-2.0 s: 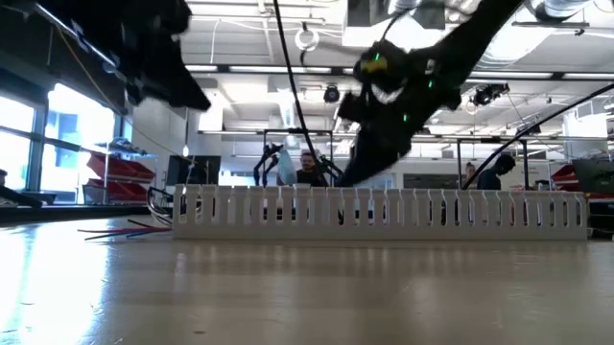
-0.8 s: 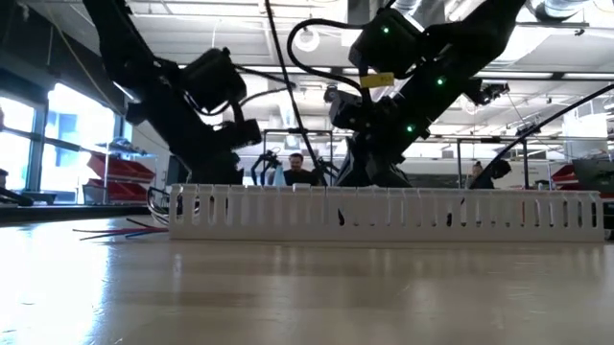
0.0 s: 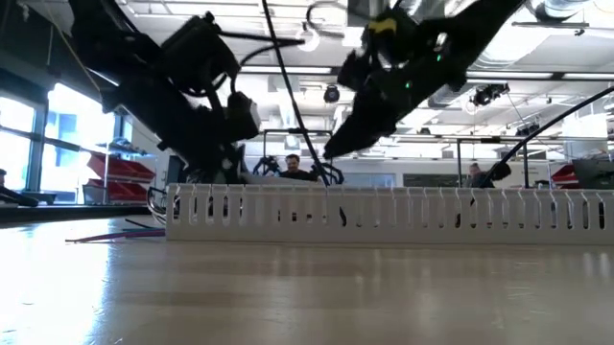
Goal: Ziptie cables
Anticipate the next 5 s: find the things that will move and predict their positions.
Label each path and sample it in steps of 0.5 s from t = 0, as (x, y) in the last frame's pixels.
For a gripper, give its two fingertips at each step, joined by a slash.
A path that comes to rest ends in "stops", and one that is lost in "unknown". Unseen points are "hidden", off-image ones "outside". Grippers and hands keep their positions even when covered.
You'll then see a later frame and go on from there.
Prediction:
long grey duct cover: (347, 200) (342, 194) (345, 197) (351, 206) (360, 122) (355, 116) (352, 179) (351, 210) (355, 214) (357, 216) (362, 195)
robot's left gripper: (257, 205)/(256, 207) (253, 179)/(252, 182) (250, 175)/(250, 180) (220, 127)/(220, 133) (207, 71)/(207, 71) (206, 94)/(206, 94) (216, 105)/(216, 105) (222, 105)/(222, 105) (221, 106)/(221, 106) (225, 100)/(225, 100) (231, 68)/(231, 68)
robot's right gripper: (322, 149)/(321, 155) (335, 202)/(328, 212) (347, 213)/(342, 219) (377, 211)/(375, 209) (374, 139)/(367, 143) (392, 141)/(379, 148) (358, 207)/(354, 204) (360, 228)/(352, 221) (361, 229)/(356, 226) (375, 255)/(368, 251) (372, 221)/(372, 222)

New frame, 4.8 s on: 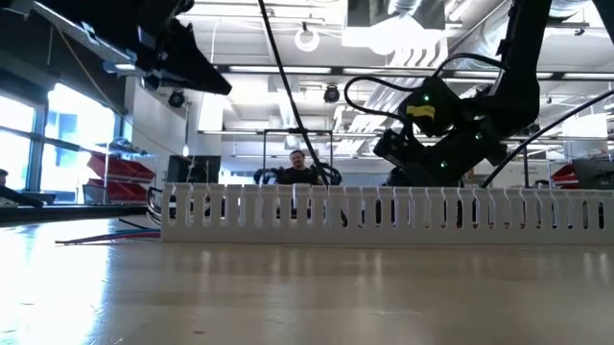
long grey duct cover: (357, 216) (369, 164) (367, 129) (366, 149) (363, 138) (365, 134) (370, 136) stops
black zip tie: (294, 107) (294, 107) (305, 107) (314, 107) (313, 107) (311, 107) (310, 107) (308, 107) (311, 107) stops
robot's left gripper: (232, 90)/(232, 90) (218, 36)/(218, 36) (203, 53)/(203, 53) (202, 86)/(202, 86) (207, 92)/(207, 92) (202, 97)/(202, 97) (206, 99)/(206, 99) (209, 114)/(209, 114) (208, 122)/(208, 122) (207, 149)/(207, 149) (210, 149)/(210, 149)
robot's right gripper: (368, 248)/(367, 245) (372, 164)/(369, 170) (383, 102)/(369, 117) (400, 147)/(384, 157) (388, 122)/(373, 134) (400, 127)/(383, 138) (401, 134)/(386, 142) (402, 128)/(387, 140) (401, 117)/(386, 131) (406, 133)/(390, 145) (405, 129)/(388, 142)

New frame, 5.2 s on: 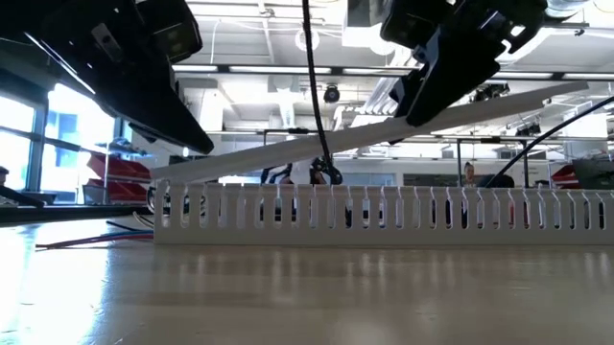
grey slotted cable duct: (390, 216) (389, 216) (390, 216) (394, 216) (396, 217) (396, 217) (399, 217) (400, 217) (400, 217) (393, 217) (371, 216)
long grey duct cover: (372, 133) (373, 133) (377, 142) (384, 157) (391, 176) (392, 181) (396, 185) (397, 186) (397, 187) (389, 188) (367, 188)
black zip tie: (316, 107) (315, 107) (324, 107) (339, 107) (277, 238) (266, 265) (260, 271) (259, 272) (251, 265) (230, 264) (203, 251)
black zip tie: (546, 136) (547, 137) (549, 137) (554, 137) (558, 138) (558, 138) (566, 215) (568, 232) (568, 236) (556, 240) (493, 245)
bundle of coloured wires: (328, 225) (327, 225) (329, 226) (331, 226) (334, 226) (335, 226) (336, 227) (336, 227) (336, 227) (329, 227) (312, 225)
robot's left gripper: (212, 149)/(212, 149) (215, 153)/(215, 153) (211, 173)/(211, 173) (205, 191)/(205, 191) (215, 186)/(215, 186) (289, 134)/(289, 134) (286, 222)/(286, 222) (283, 224)/(283, 224) (285, 221)/(285, 221) (279, 217)/(279, 217) (256, 214)/(256, 214)
robot's right gripper: (406, 125)/(390, 139) (411, 125)/(393, 140) (412, 125)/(394, 140) (418, 138)/(400, 151) (433, 183)/(412, 189) (428, 183)/(408, 188) (434, 203)/(413, 205) (439, 111)/(414, 128) (542, 185)/(541, 186) (509, 129)/(509, 129) (485, 212)/(485, 212)

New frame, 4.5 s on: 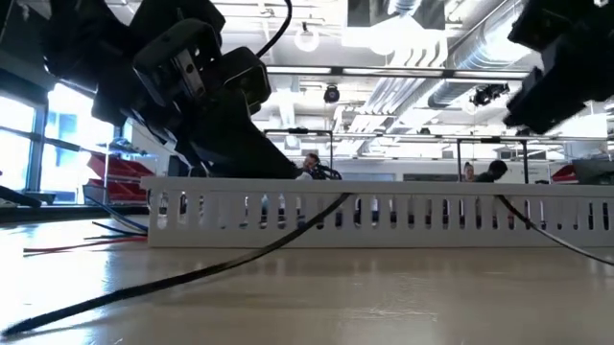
grey slotted cable duct: (393, 217) (371, 216) (349, 216) (327, 216) (342, 216) (355, 217) (361, 217) (370, 217) (374, 217) (379, 217) (384, 217)
long grey duct cover: (389, 188) (367, 188) (346, 188) (325, 188) (340, 188) (353, 188) (360, 189) (369, 190) (373, 190) (378, 190) (383, 190)
black zip tie: (230, 264) (203, 251) (177, 238) (150, 225) (154, 227) (161, 229) (174, 228) (188, 227) (192, 228) (200, 228) (207, 228)
black zip tie: (556, 240) (493, 245) (430, 251) (366, 257) (385, 258) (403, 259) (418, 254) (428, 253) (437, 253) (446, 252) (454, 251)
bundle of coloured wires: (329, 227) (312, 225) (296, 223) (279, 221) (293, 222) (305, 222) (311, 222) (322, 222) (326, 222) (331, 222) (336, 222)
robot's left gripper: (279, 217)/(279, 217) (256, 214)/(256, 214) (224, 170)/(224, 170) (133, 174)/(133, 174) (156, 213)/(156, 213) (166, 220)/(166, 220) (149, 223)/(149, 223) (188, 223)/(188, 223) (191, 220)/(191, 220) (175, 217)/(175, 217) (188, 209)/(188, 209)
robot's right gripper: (509, 129)/(509, 129) (485, 212)/(485, 212) (526, 144)/(526, 144) outside (567, 251)/(567, 251) (578, 250)/(578, 250) outside (612, 263)/(612, 263) outside outside (612, 233)/(612, 233)

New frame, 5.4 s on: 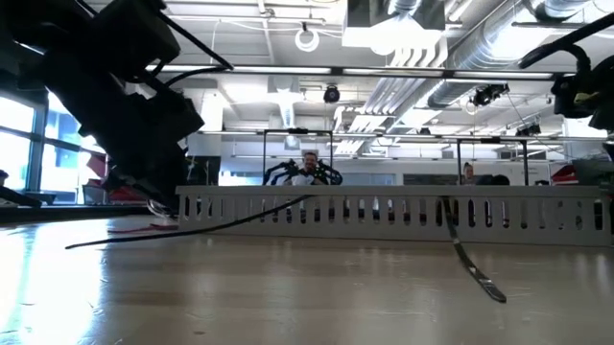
grey slotted cable duct: (389, 217) (383, 216) (377, 215) (360, 214) (325, 212) (315, 212) stops
long grey duct cover: (388, 191) (382, 190) (376, 190) (359, 190) (325, 191) (314, 192) stops
black zip tie: (213, 228) (208, 228) (203, 228) (193, 226) (178, 222) stops
black zip tie: (460, 250) (455, 250) (449, 249) (427, 244) (380, 231) (366, 229) stops
bundle of coloured wires: (341, 222) (335, 222) (329, 222) (315, 221) (288, 218) (279, 218) stops
robot's left gripper: (201, 214)/(201, 214) (160, 200)/(160, 200) (186, 196)/(186, 196) (199, 199)/(199, 199) (165, 183)/(165, 183) (144, 164)/(144, 164) (153, 100)/(153, 100) (169, 111)/(169, 111) (171, 103)/(171, 103) (165, 107)/(165, 107) (164, 111)/(164, 111)
robot's right gripper: (592, 235)/(592, 235) (596, 233)/(596, 233) (596, 234)/(596, 234) (594, 237)/(594, 237) (512, 219)/(512, 219) (482, 187)/(484, 182) (486, 69)/(483, 76) (490, 46)/(489, 48) (481, 75)/(481, 76) (478, 79)/(477, 80) (479, 85)/(479, 86)

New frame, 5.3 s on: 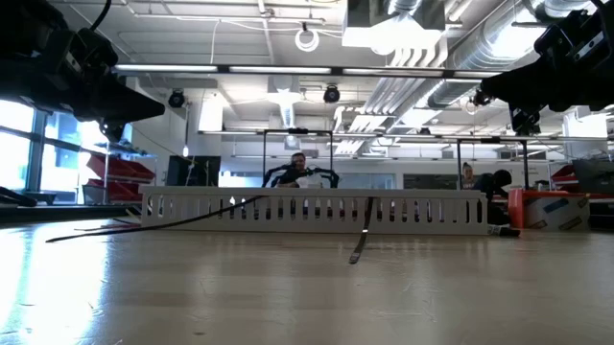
robot's left gripper: (164, 111)/(164, 111) (161, 90)/(161, 90) (160, 73)/(160, 73) stops

